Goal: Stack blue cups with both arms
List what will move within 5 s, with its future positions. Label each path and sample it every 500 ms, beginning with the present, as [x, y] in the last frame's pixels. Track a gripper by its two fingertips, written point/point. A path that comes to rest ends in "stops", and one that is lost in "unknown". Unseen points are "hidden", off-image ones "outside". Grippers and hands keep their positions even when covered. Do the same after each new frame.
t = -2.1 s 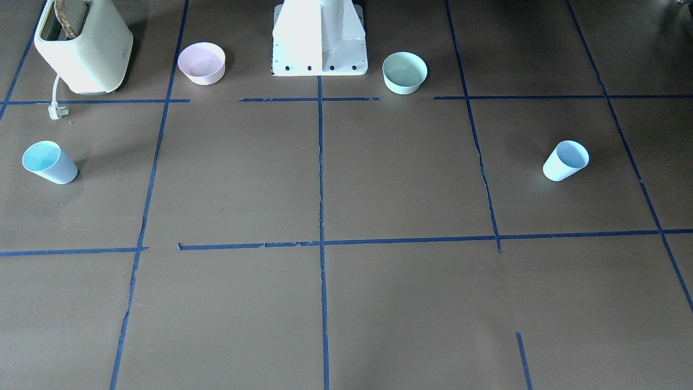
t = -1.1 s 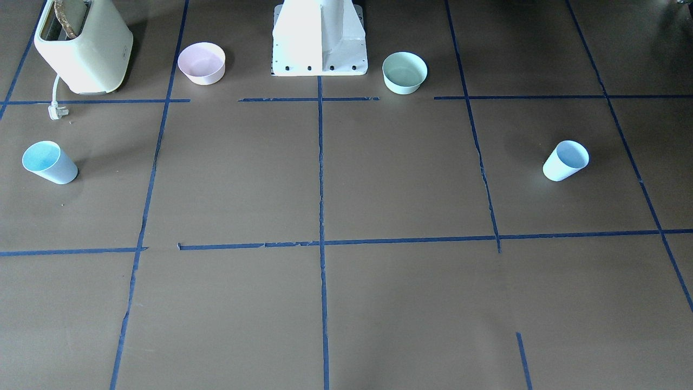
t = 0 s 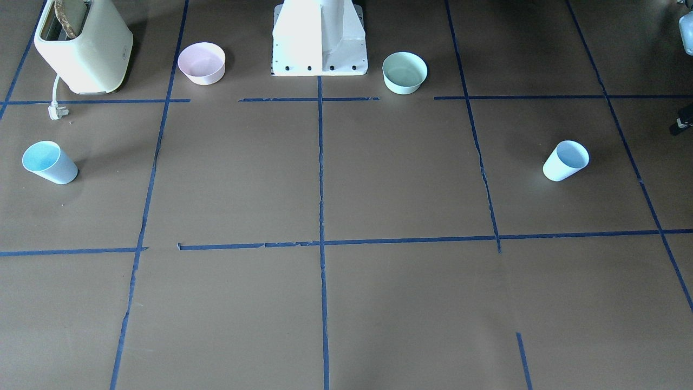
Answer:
light blue cup: [565, 160] [565, 160] [565, 160] [555, 162] [508, 170] [412, 170] [323, 171] [310, 178] stops
robot's left gripper: outside/[672, 132] [652, 149]/[616, 148] [611, 155]/[576, 156] [593, 163]/[569, 163] [556, 172]/[554, 172] [411, 168]/[410, 168] [326, 177]/[325, 177] [326, 182]/[325, 182] [329, 183]/[328, 183] [339, 183]/[320, 182] [356, 170]/[315, 167]

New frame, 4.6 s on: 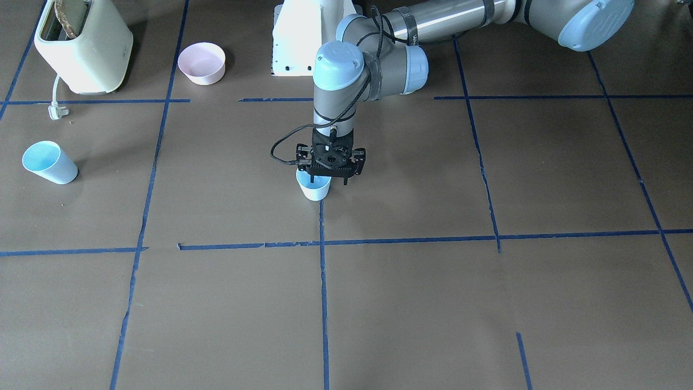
light blue cup: [50, 163] [50, 163] [50, 163] [50, 163] [66, 161] [108, 156] [158, 152] [251, 154] [302, 156] [308, 158] [313, 160]
robot's left gripper: [341, 182]/[317, 180] [366, 166]/[323, 162] [425, 152]/[379, 148] [433, 150]/[386, 146] [433, 149]/[386, 144] [440, 151]/[393, 146] [478, 153]/[430, 148] [524, 156]/[476, 150] stops
robot's right gripper: outside outside [19, 147]/outside [49, 161]/[11, 165] [59, 163]/[28, 167] [65, 159]/[63, 159] [155, 153]/[154, 153] [258, 151]/[257, 151] [296, 157]/[295, 157] stops

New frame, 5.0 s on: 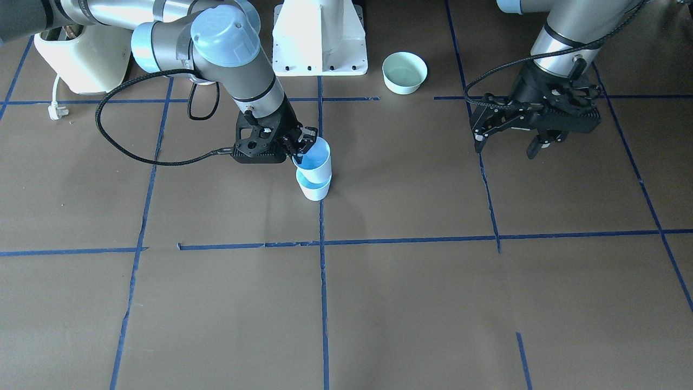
light blue cup: [313, 160] [313, 168] [314, 175] stops
robot's left gripper: [525, 156]/[477, 150] [525, 156]/[478, 150] [527, 155]/[479, 150] [558, 154]/[512, 151] [664, 166]/[613, 158] outside outside outside outside outside outside
robot's right gripper: [299, 159]/[298, 159] [296, 160]/[295, 160] [302, 160]/[276, 160] [233, 145]/[193, 145] [92, 158]/[46, 162] outside outside outside stops

